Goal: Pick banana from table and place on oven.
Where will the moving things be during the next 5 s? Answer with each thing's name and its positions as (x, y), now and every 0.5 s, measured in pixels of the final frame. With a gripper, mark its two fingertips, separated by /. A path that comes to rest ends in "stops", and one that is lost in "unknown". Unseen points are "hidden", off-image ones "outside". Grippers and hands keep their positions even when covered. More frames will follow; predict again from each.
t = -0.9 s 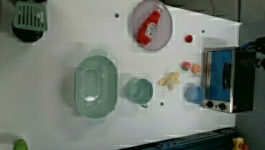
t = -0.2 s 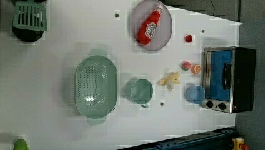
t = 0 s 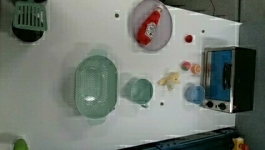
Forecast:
peeled yellow toy banana: (170, 80) (170, 80) (170, 80) (170, 80) (170, 81) (172, 79) (197, 78) (222, 77) (238, 80) (254, 83) (255, 85)
black robot gripper: outside (208, 79)/(219, 96) (188, 76)/(198, 91) (175, 74)/(184, 87) (166, 79)/(174, 89) (170, 77)/(176, 82) (196, 76)/(203, 81) (222, 74)/(230, 80) (237, 77)/(245, 83) (252, 80)/(260, 85) (253, 82)/(259, 87)

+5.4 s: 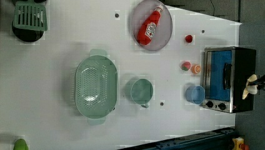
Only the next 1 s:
peeled yellow toy banana: (251, 86) (246, 80) (246, 80)
black robot gripper: (248, 85)/(254, 87) (249, 74)/(253, 76) (259, 71)/(260, 73)

